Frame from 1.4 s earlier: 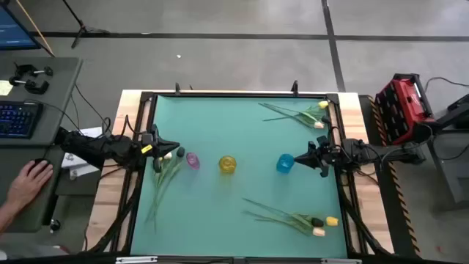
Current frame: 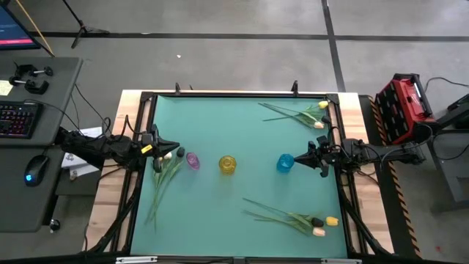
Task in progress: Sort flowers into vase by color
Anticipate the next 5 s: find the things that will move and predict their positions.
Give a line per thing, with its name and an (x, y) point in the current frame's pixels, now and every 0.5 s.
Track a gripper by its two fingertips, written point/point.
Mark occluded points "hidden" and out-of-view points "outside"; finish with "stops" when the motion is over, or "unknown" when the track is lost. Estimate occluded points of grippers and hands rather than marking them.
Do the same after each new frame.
robot's left gripper: (179, 144)/(179, 144) (179, 144)/(179, 144) (179, 144)/(179, 144) (179, 144)/(179, 144) (179, 144)/(179, 144) (177, 144)/(177, 144) (179, 138)/(179, 140) (168, 162)/(176, 167) (173, 165)/(180, 171) stops

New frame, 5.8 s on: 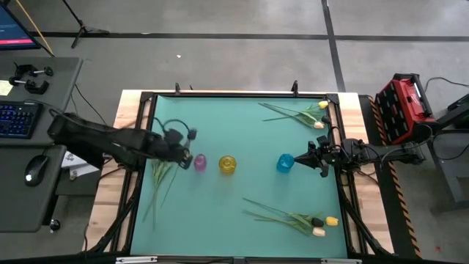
black tulip: (181, 160) (197, 114) (197, 123) (199, 127) (198, 126) (193, 128) (189, 131) (185, 133) (182, 134) (183, 131) (189, 129)
robot's left gripper: (185, 151)/(185, 151) (200, 112)/(200, 112) (199, 122)/(199, 122) (202, 129)/(202, 129) (196, 128)/(196, 128) (183, 128)/(183, 128) (185, 130)/(185, 130) (189, 131)/(190, 135) (188, 130)/(190, 139) (179, 128)/(184, 137) (175, 149)/(178, 156)

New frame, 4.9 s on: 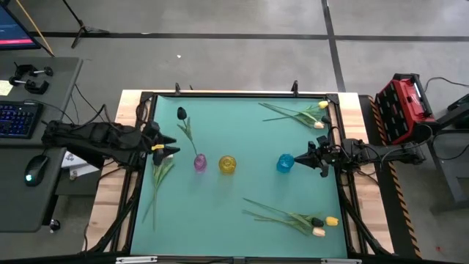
black tulip: (188, 130) (196, 127) (198, 127) stops
black tulip: (303, 114) (303, 114) (303, 114) (303, 114) (303, 114) (303, 114) (303, 114) (307, 105) (303, 84) (289, 87) (273, 111)
pale pink tulip: (298, 118) (298, 118) (298, 118) (298, 118) (298, 118) (298, 118) (298, 119) (298, 125) (298, 131) stops
robot's left gripper: (175, 143)/(179, 150) (183, 163)/(185, 168) (191, 166)/(194, 171) (198, 159)/(203, 163) (197, 147)/(204, 153) (197, 145)/(203, 150) (197, 145)/(203, 149) (197, 145)/(203, 150) (198, 153)/(202, 158) (193, 156)/(196, 160) (185, 156)/(183, 159)
robot's right gripper: (294, 160)/(294, 160) (294, 160)/(294, 160) (316, 111)/(316, 111) (297, 108)/(297, 108) (301, 110)/(302, 112) (306, 109)/(308, 118) (303, 110)/(304, 119) (304, 105)/(304, 106) (298, 76)/(298, 76) (282, 88)/(282, 88) (274, 111)/(274, 111)

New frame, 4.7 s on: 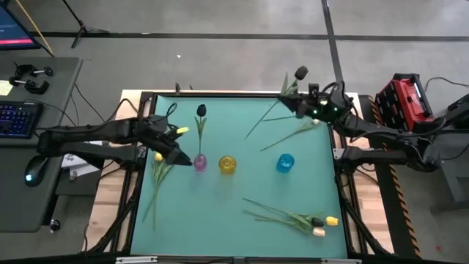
black tulip: (283, 95) (266, 121) (228, 133) (202, 137) (198, 139) (199, 142) stops
robot's left gripper: (189, 161)/(191, 165) (180, 147)/(174, 150) (170, 123)/(165, 132) stops
robot's right gripper: (276, 98)/(276, 98) (267, 126)/(267, 126) (214, 138)/(214, 138) (196, 141)/(196, 141) (196, 144)/(196, 144) (195, 149)/(199, 143) (229, 178)/(233, 164) (272, 213)/(275, 198) (288, 216)/(292, 205) (293, 196)/(293, 196) (289, 192)/(290, 188)

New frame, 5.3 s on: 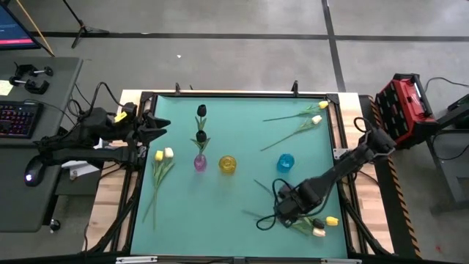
black tulip: (296, 210) (296, 209) (301, 202) (265, 145) (244, 146) (223, 146) (211, 144) (205, 140) (200, 136) (207, 143) (212, 141)
robot's left gripper: (170, 123)/(167, 131) (170, 123)/(167, 131) (167, 118)/(162, 125) (187, 125)/(182, 133) (209, 138)/(203, 152) (222, 147)/(217, 161) (218, 152)/(218, 152) (199, 125)/(199, 125) (203, 124)/(203, 124) (213, 132)/(213, 132) (216, 135)/(216, 135)
robot's right gripper: (291, 216)/(300, 208) (295, 212)/(303, 204) (303, 203)/(303, 202) (262, 152)/(262, 152) (220, 154)/(220, 154) (214, 156)/(214, 156) (214, 157)/(214, 156) (224, 158)/(226, 142) (215, 154)/(213, 139) (209, 146)/(208, 137) (206, 146)/(206, 142)

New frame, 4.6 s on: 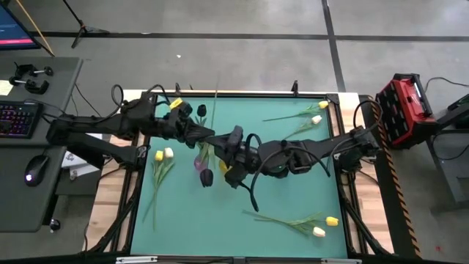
black tulip: (201, 145) (201, 145) (202, 144) (202, 144) (202, 144) (202, 144) (202, 144) (202, 143) (202, 143) (202, 142) (205, 137)
black tulip: (209, 144) (213, 140) (218, 137) (209, 144) (201, 150) (194, 153) (194, 149) (194, 147) (194, 147) (193, 150) (188, 160)
robot's left gripper: (214, 134)/(214, 134) (217, 134)/(216, 134) (209, 116)/(207, 114) (177, 108)/(171, 112) (143, 107)/(134, 112) (141, 104)/(132, 110) stops
robot's right gripper: (208, 148)/(206, 140) (206, 144)/(206, 143) (214, 128)/(214, 128) (236, 110)/(236, 110) (215, 169)/(215, 169) (184, 152)/(184, 152) (188, 142)/(188, 142) (186, 141)/(186, 141) (187, 143)/(187, 143) (187, 146)/(188, 144) (191, 156)/(199, 139)

